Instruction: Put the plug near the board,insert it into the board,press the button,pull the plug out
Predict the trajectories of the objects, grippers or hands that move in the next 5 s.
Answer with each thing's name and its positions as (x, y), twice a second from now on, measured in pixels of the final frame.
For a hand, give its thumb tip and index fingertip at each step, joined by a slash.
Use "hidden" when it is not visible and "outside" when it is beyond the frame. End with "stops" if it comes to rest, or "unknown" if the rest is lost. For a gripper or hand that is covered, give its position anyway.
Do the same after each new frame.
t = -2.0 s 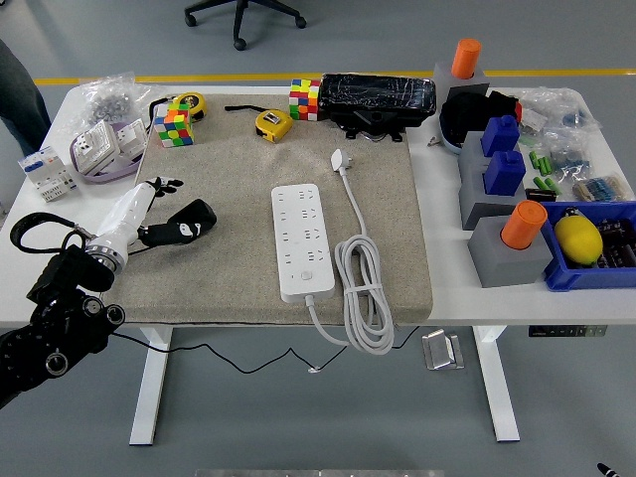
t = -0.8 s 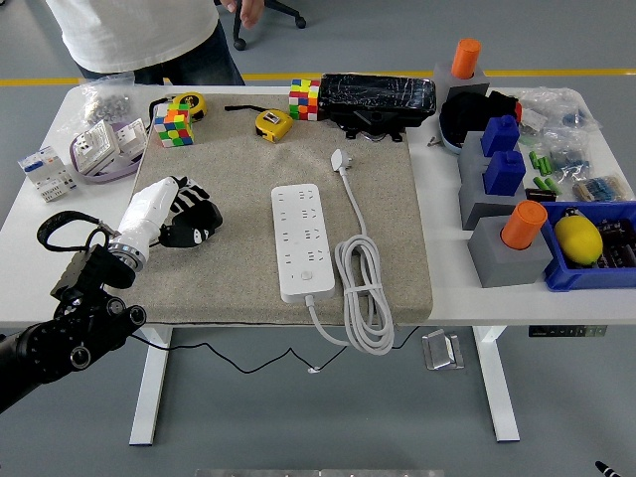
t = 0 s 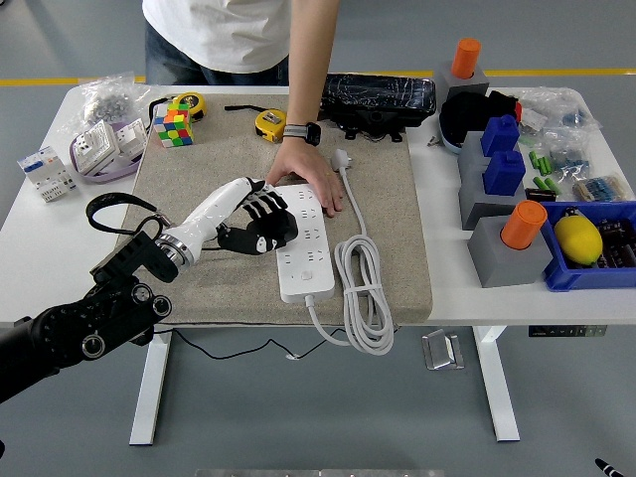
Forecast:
black power adapter plug: (273, 229) (264, 231) (264, 235) (264, 236) (263, 237) (263, 237) (263, 237) (263, 237) (267, 234) (271, 232) (273, 230)
left robot hand: (283, 241)/(284, 205) (272, 242)/(276, 208) (271, 246)/(276, 212) (270, 248)/(275, 214) (273, 241)/(275, 190) (255, 234)/(236, 185) (261, 266)/(242, 230) (281, 260)/(266, 226) (299, 253)/(286, 219) (321, 254)/(308, 218) (331, 251)/(320, 215)

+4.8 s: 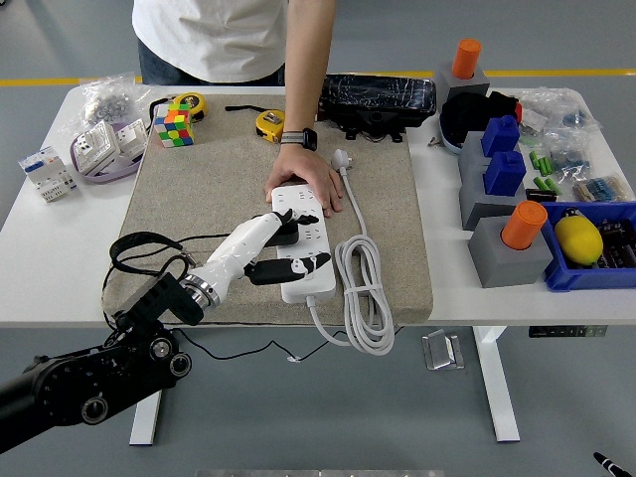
left robot hand: (330, 255)/(318, 220) (333, 244)/(322, 207) (321, 281)/(317, 246) (300, 316)/(312, 268) (294, 325)/(310, 273) (296, 320)/(310, 269) (310, 279)/(316, 238) (306, 238)/(299, 215) (300, 229)/(292, 207) (306, 270)/(305, 244) (294, 316)/(307, 275)

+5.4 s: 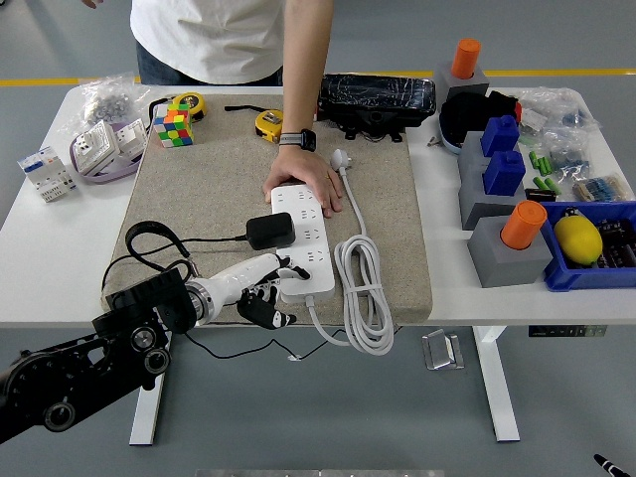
black power adapter plug: (270, 231) (270, 231) (270, 231) (270, 231) (271, 230) (273, 227) (249, 219) (220, 222) (210, 231) stops
left robot hand: (295, 318)/(308, 277) (293, 319)/(308, 278) (300, 262)/(307, 220) (286, 229)/(283, 187) (288, 241)/(280, 200) (286, 240)/(281, 209) (263, 227)/(258, 198) (235, 227)/(228, 202) (228, 211)/(210, 179) (211, 170)/(183, 136) (141, 119)/(124, 111)
right robot hand: (595, 455)/(615, 472) (594, 456)/(615, 473) (594, 455)/(614, 472) (593, 454)/(612, 472) (592, 452)/(607, 473) (592, 451)/(600, 475) (592, 452)/(602, 475) (591, 452)/(600, 475) (591, 453)/(603, 475) (593, 456)/(611, 474) (595, 459)/(615, 475)
human hand with watch on the right: (268, 201)/(328, 217) (268, 201)/(328, 217) (268, 201)/(328, 217) (268, 201)/(328, 217) (267, 199)/(322, 215) (265, 195)/(309, 211) (267, 197)/(310, 211) (150, 108)/(174, 121) outside outside outside
human hand on the left: (101, 1)/(94, 8) (99, 2)/(91, 8) (100, 2)/(92, 9) (101, 3)/(93, 10) (104, 3)/(97, 9) (109, 2)/(102, 8) (116, 1)/(111, 4) outside outside outside outside

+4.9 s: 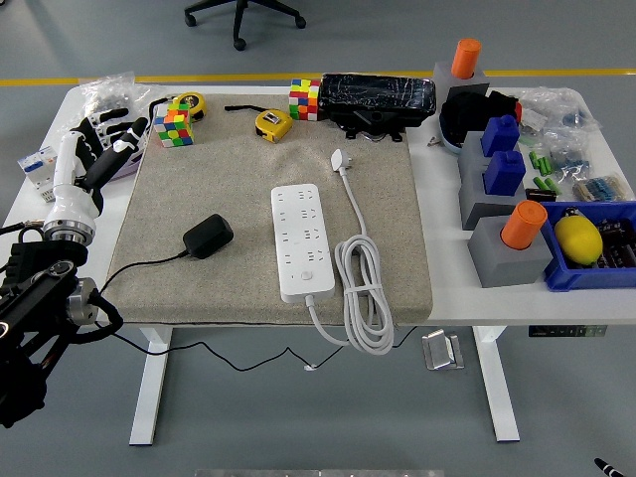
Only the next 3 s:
left robot hand: (145, 119)/(127, 111) (129, 114)/(114, 109) (126, 106)/(113, 101) (126, 102)/(113, 98) (122, 102)/(109, 98) (116, 99)/(104, 95) (114, 95)/(102, 91)

